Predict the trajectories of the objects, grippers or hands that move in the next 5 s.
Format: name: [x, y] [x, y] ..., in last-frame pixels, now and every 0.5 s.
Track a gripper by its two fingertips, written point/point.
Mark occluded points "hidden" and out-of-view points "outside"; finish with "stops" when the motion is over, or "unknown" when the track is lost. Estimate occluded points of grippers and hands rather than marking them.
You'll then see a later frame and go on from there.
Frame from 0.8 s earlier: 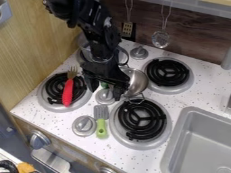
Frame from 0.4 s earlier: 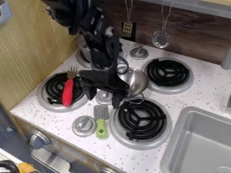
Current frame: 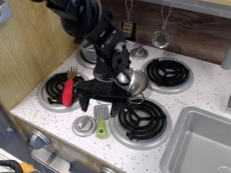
fork with red handle: [69, 87] [69, 87] [69, 87] [69, 87] [69, 87] [69, 87] [70, 88] [73, 87] [89, 81] [112, 80] [134, 96]
black robot gripper: [84, 111]/[113, 117] [76, 106]/[104, 109] [68, 102]/[95, 103] [62, 100]/[89, 100] [56, 99]/[82, 98] [56, 96]/[78, 96] [60, 93]/[77, 94] [66, 90]/[79, 91] [81, 85]/[95, 86] [104, 83]/[118, 87] [126, 98]/[139, 103]

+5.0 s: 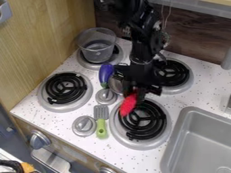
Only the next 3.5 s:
fork with red handle: [134, 96] [143, 100] [148, 109] [149, 115] [148, 120] [148, 124] stops
black robot gripper: [126, 98]/[139, 103] [135, 104]/[148, 110] [140, 112]/[152, 118] [139, 118]/[155, 125] [135, 123]/[156, 130] [130, 124]/[155, 132] [121, 112]/[146, 120] [114, 103]/[139, 111]

